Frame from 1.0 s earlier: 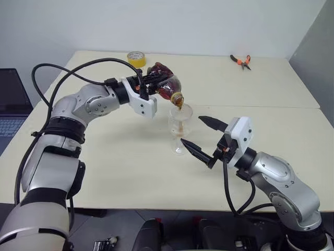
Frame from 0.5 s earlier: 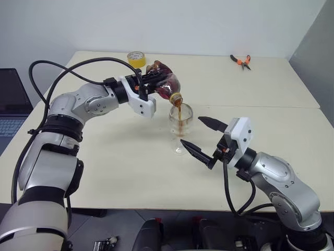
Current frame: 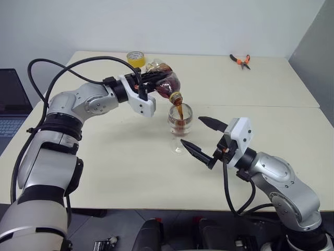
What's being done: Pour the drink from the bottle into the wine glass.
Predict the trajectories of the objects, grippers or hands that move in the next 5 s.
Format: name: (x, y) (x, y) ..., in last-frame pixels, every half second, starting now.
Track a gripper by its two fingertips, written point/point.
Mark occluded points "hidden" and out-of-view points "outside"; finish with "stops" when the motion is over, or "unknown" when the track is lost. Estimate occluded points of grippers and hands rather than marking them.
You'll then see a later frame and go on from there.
clear plastic drink bottle: (164, 80) (163, 78) (162, 77) (161, 76) (162, 77) (160, 87) (141, 96) (123, 104) stops
left gripper: (168, 74)/(161, 85) (166, 72)/(160, 83) (166, 70)/(159, 82) (165, 70)/(159, 81) (164, 70)/(159, 82) (157, 80)/(159, 91) (136, 92)/(145, 98) (115, 104)/(130, 105) (112, 107)/(128, 107) (113, 107)/(128, 107) (109, 107)/(133, 107)

